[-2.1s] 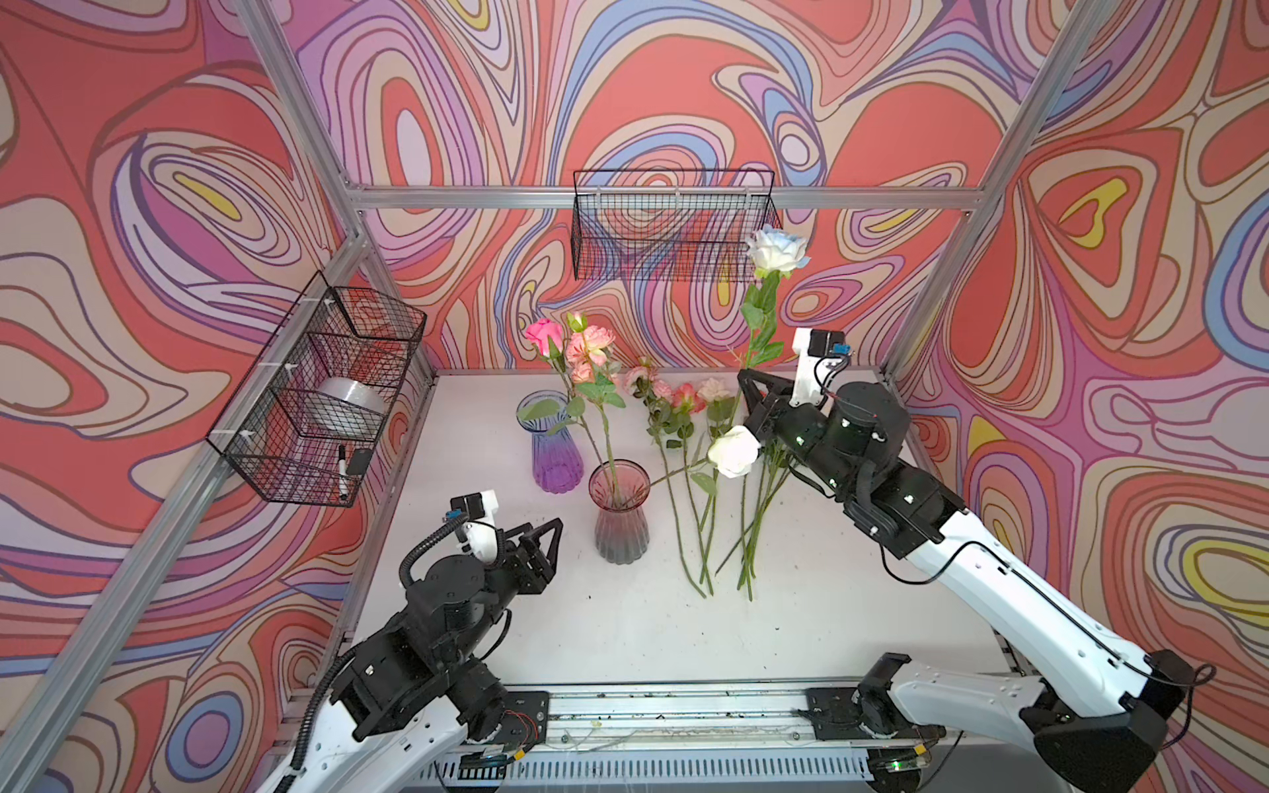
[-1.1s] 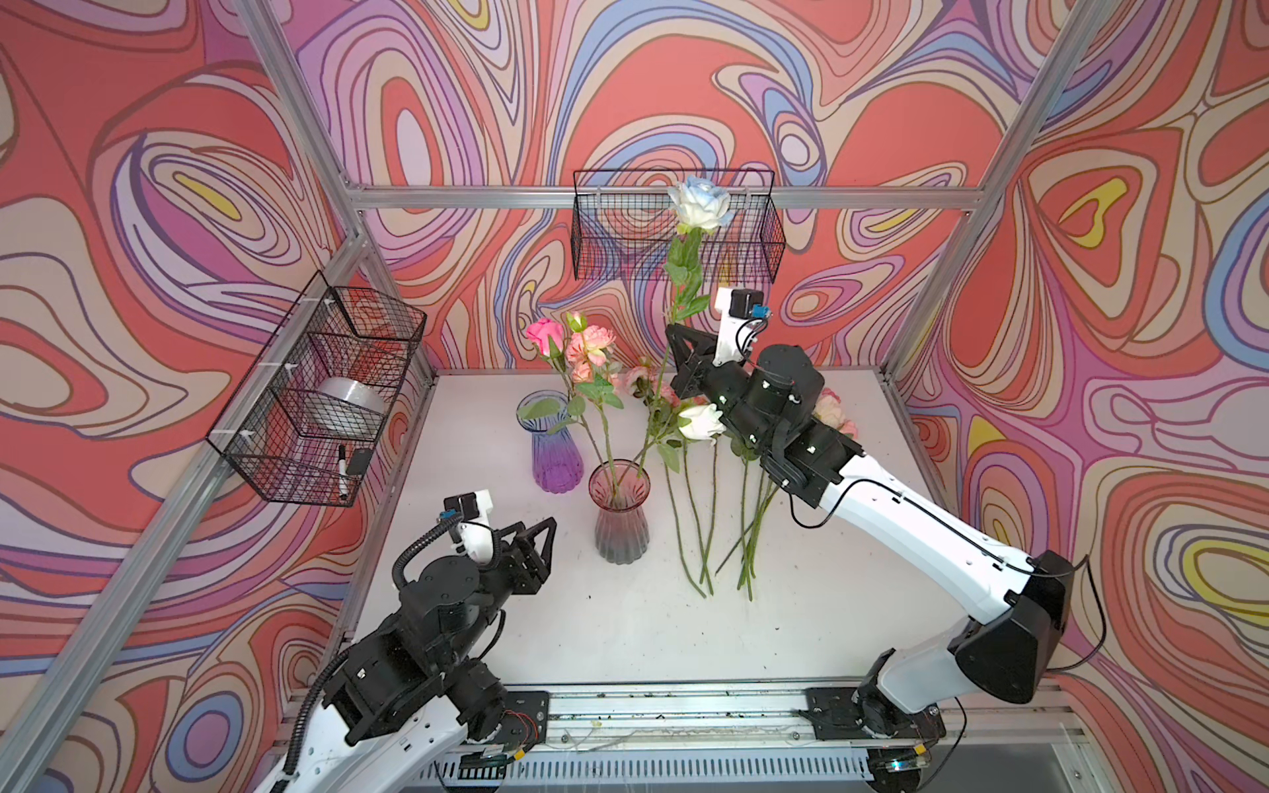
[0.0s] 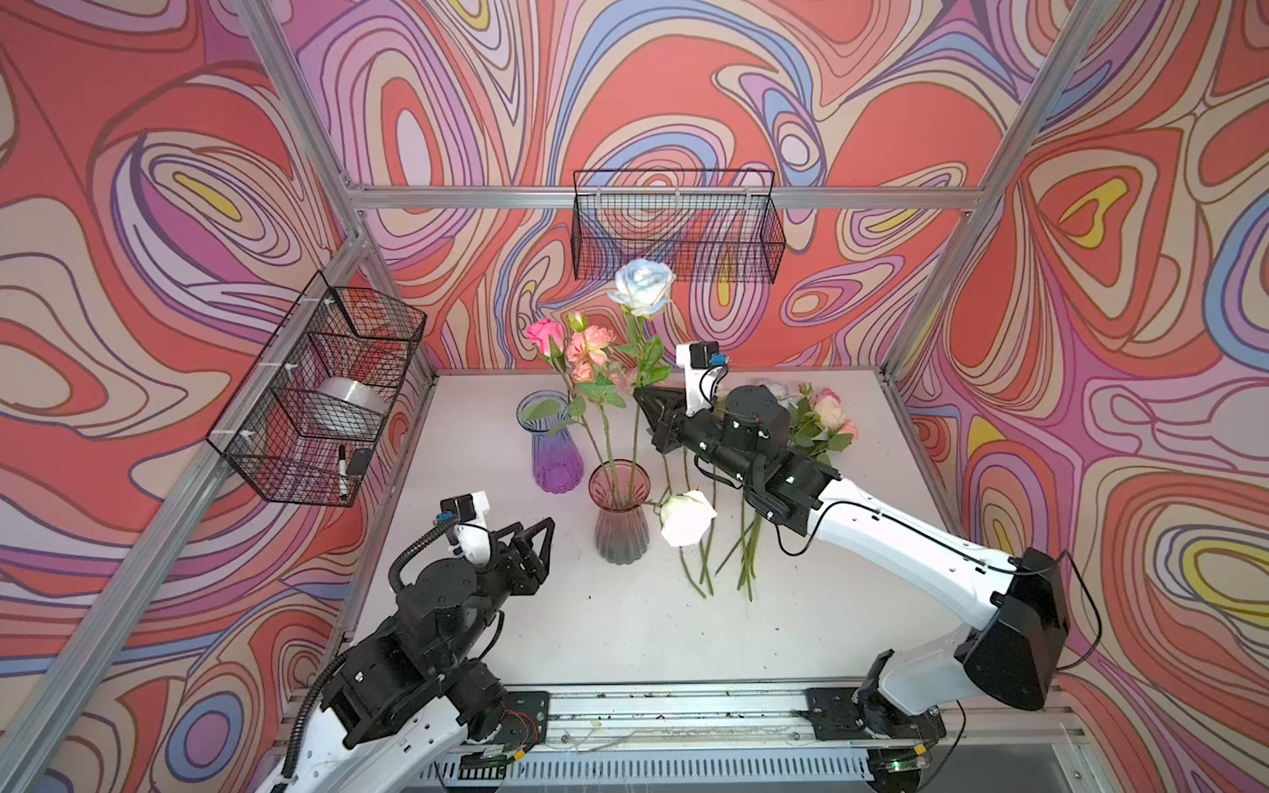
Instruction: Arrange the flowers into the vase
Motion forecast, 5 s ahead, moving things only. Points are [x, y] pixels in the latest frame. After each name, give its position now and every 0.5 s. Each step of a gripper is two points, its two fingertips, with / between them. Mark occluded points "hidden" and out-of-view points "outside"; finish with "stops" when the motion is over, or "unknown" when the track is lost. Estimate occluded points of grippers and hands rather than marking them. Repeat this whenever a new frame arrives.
pale blue rose: [638, 373] [608, 409] [589, 430] stops
cream rose: [714, 460] [714, 460] [714, 460] [714, 460] [714, 460] [714, 460] [714, 460] [719, 451] [731, 427] [736, 422] [737, 329]
robot's left gripper: [524, 524]/[552, 521] [526, 525]/[554, 521] [532, 525]/[560, 521] [537, 542]/[563, 537] [553, 559]/[578, 553] [572, 560]/[596, 554] [567, 555]/[591, 548] [555, 556]/[579, 548] [539, 544]/[564, 536] [543, 534]/[568, 529] [530, 518]/[555, 518]
robot's right gripper: [636, 391]/[637, 390] [631, 417]/[638, 414] [686, 409]/[696, 407] [774, 429]/[782, 432] [725, 465]/[737, 469] [716, 463]/[732, 469] [712, 457]/[730, 462] [712, 468]/[712, 468] [734, 432]/[734, 432] [736, 461]/[736, 461] [743, 390]/[743, 390]

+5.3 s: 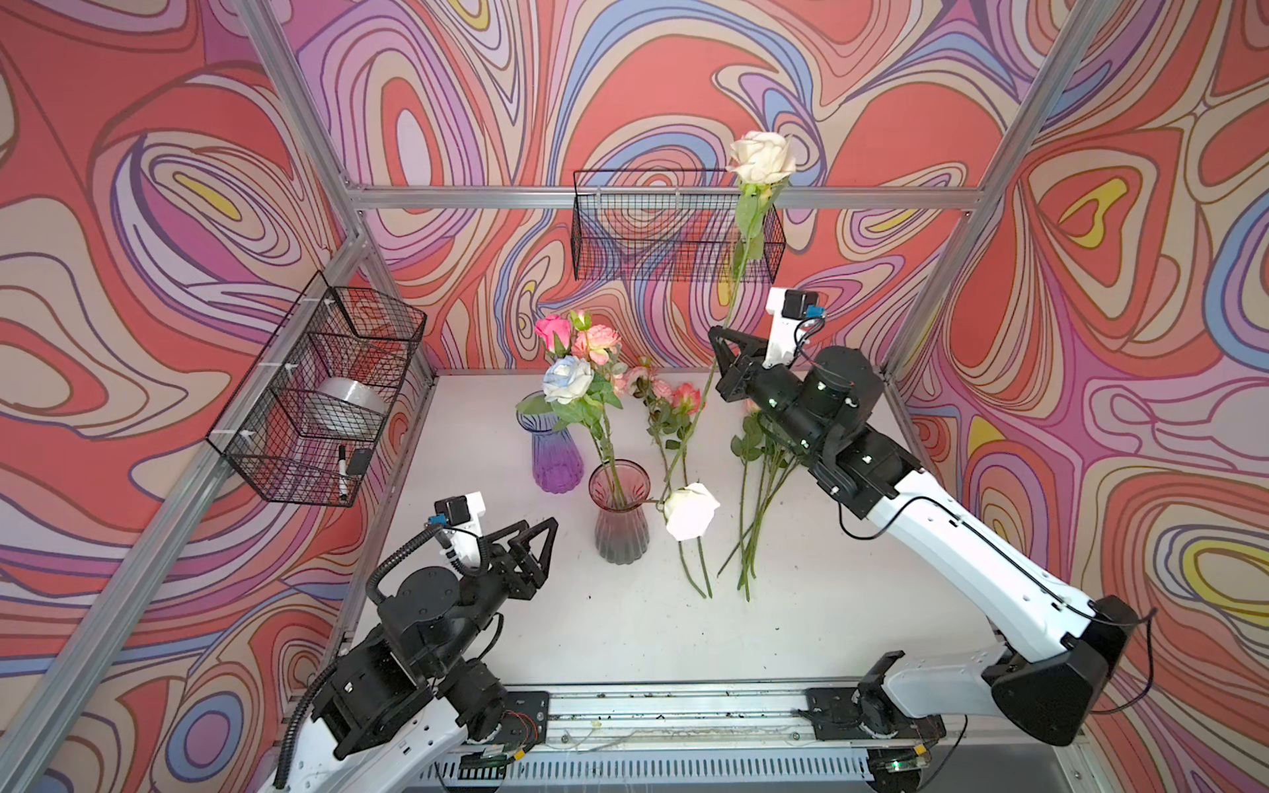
cream rose: [738, 274] [696, 274] [640, 339] [627, 383] [629, 397] stops
robot's left gripper: [529, 522]/[555, 521] [521, 530]/[546, 528] [522, 536]/[547, 533] [522, 539]/[548, 535] [528, 537]/[554, 533] [554, 537]/[580, 533] [538, 543]/[563, 532] [512, 572]/[536, 552] [528, 575]/[550, 557] stops
robot's right gripper: [712, 330]/[712, 330] [677, 328]/[677, 328] [636, 389]/[636, 389] [626, 419]/[636, 414] [650, 427]/[662, 422] [728, 437]/[742, 436] [757, 462]/[768, 466] [743, 472]/[749, 475] [683, 477]/[693, 478] [685, 473]/[686, 473] [695, 466]/[698, 466]

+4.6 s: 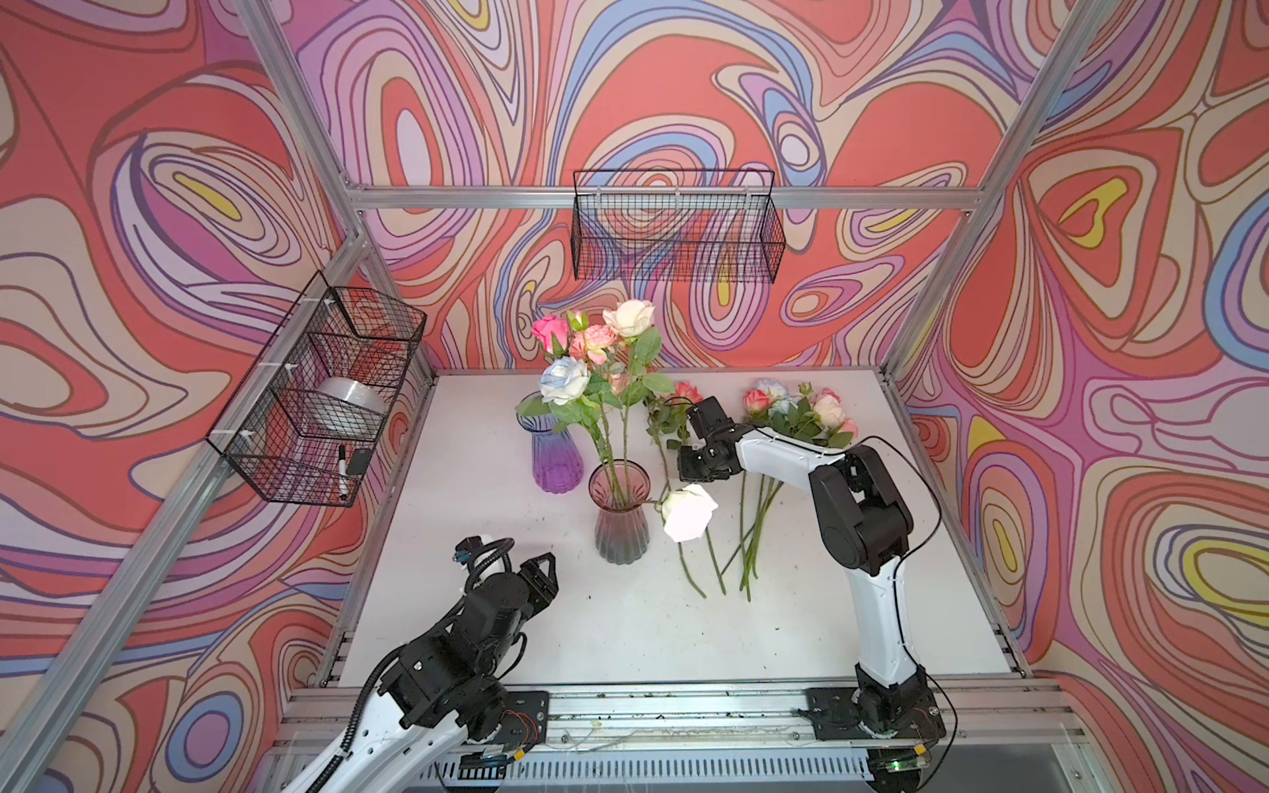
light pink flower spray with bud: [660, 448] [660, 448] [660, 448] [664, 451] [687, 437] [736, 379] [768, 259] [753, 235] [711, 293] [683, 324] [668, 357]
robot's left gripper: [529, 574]/[552, 557] [527, 575]/[551, 559] [526, 574]/[550, 558] [514, 577]/[538, 561] [516, 566]/[543, 552] [527, 532]/[555, 520] [522, 528]/[549, 517] [520, 530]/[547, 518] [515, 533]/[541, 522] stops
robot's right gripper: [686, 473]/[686, 473] [696, 465]/[705, 465] [661, 447]/[672, 446] [659, 455]/[659, 455] [672, 448]/[672, 448] [723, 408]/[723, 408] [723, 305]/[723, 305] [721, 274]/[721, 274] [683, 336]/[683, 336] [656, 372]/[656, 372] [637, 412]/[642, 411]

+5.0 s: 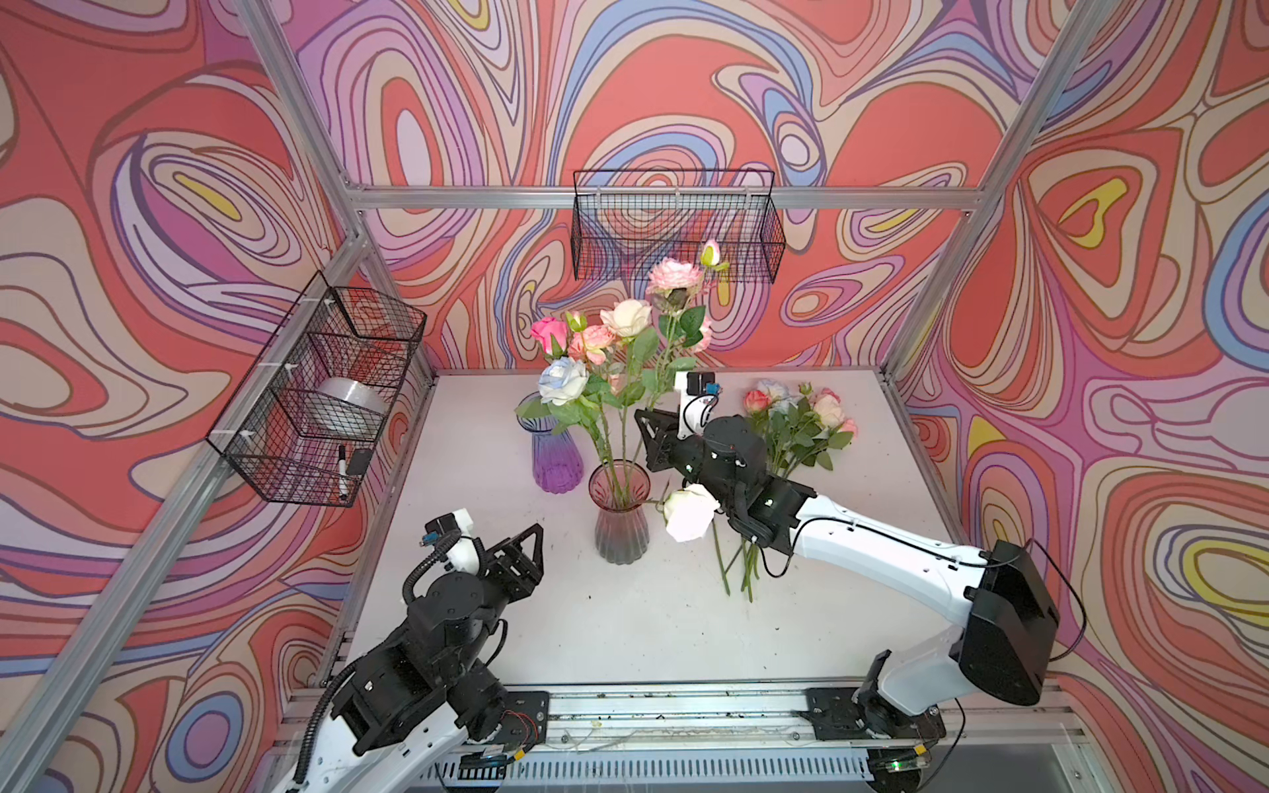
coral rose: [704, 464] [704, 464] [704, 464] [704, 464] [704, 464] [704, 464] [705, 462] [711, 452] [736, 434] [770, 405] [771, 340]
robot's left gripper: [514, 539]/[540, 528] [519, 544]/[544, 531] [525, 547]/[551, 534] [523, 545]/[549, 532] [530, 541]/[556, 529] [534, 538]/[560, 526] [533, 544]/[558, 531] [527, 545]/[552, 532] [527, 538]/[553, 526] [563, 528]/[588, 521] [572, 520]/[596, 516]
robot's right gripper: [637, 412]/[642, 411] [636, 439]/[653, 435] [641, 448]/[663, 442] [665, 445]/[690, 439] [716, 432]/[741, 428] [721, 466]/[738, 466] [688, 473]/[702, 472] [699, 471]/[699, 471] [726, 439]/[726, 439] [767, 437]/[767, 437] [751, 382]/[751, 382]

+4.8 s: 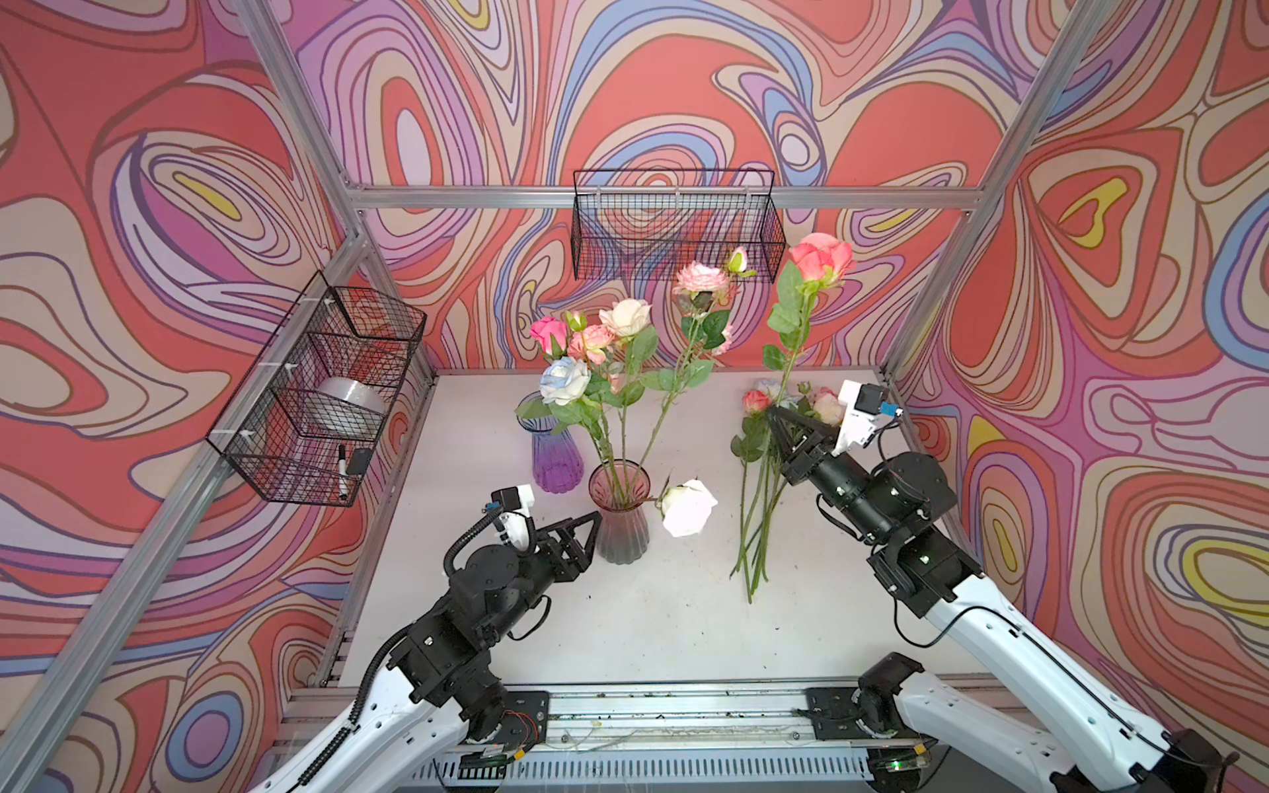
coral rose: [789, 371] [745, 293] [693, 304] [649, 343] [642, 392] [640, 391] [640, 391] [641, 390] [642, 389] [642, 389] [654, 372]
white rose: [672, 508] [672, 508] [672, 508] [672, 508] [672, 508] [672, 508] [672, 508] [673, 507] [673, 506] [674, 506] [678, 480]
hot pink and peach flower spray: [587, 391] [587, 391] [587, 391] [587, 391] [587, 391] [587, 391] [587, 391] [588, 390] [589, 389] [591, 389] [606, 371]
robot's left gripper: [575, 521]/[599, 516] [567, 521]/[590, 516] [561, 522]/[585, 519] [555, 524]/[580, 520] [558, 525]/[583, 520] [565, 534]/[593, 530] [573, 506]/[598, 491] [585, 522]/[605, 507] [586, 510]/[603, 496] [602, 501]/[609, 495] [618, 480]/[622, 478]
robot's right gripper: [768, 409]/[768, 409] [717, 353]/[717, 353] [664, 349]/[664, 349] [632, 410]/[632, 410] [633, 429]/[646, 421] [663, 427]/[679, 419] [740, 438]/[758, 437] [785, 477]/[806, 478] [790, 484]/[811, 485] [800, 485]/[820, 486] [806, 485]/[827, 487]

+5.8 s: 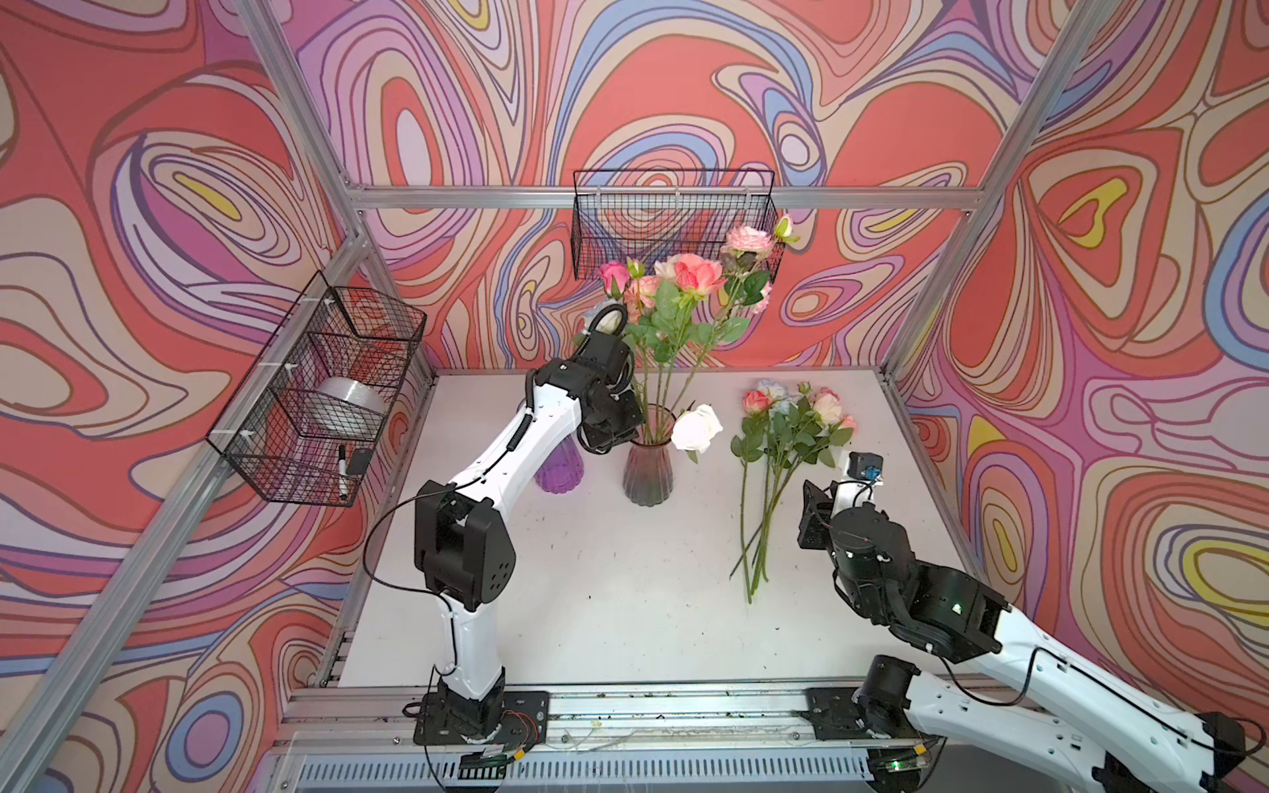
blue-purple glass vase: [551, 442] [551, 442] [551, 442] [551, 442] [551, 442] [553, 442] [553, 454] [601, 523] [648, 569] [671, 567] [684, 565]
robot's left gripper: [633, 436]/[637, 434] [625, 419]/[644, 409] [594, 412]/[620, 400] [502, 417]/[525, 401] [510, 425]/[527, 416] [528, 420]/[531, 419] [527, 434]/[530, 433] [572, 501]/[575, 500] [623, 543]/[626, 543] [655, 539]/[659, 539] [662, 541]/[668, 541]
robot's right gripper: [807, 483]/[829, 485] [807, 484]/[829, 485] [804, 479]/[827, 479] [795, 478]/[819, 478] [801, 480]/[826, 480] [812, 481]/[837, 482] [812, 473]/[838, 474] [807, 449]/[829, 454] [790, 458]/[806, 465] [783, 453]/[790, 456] [783, 456]/[783, 456]

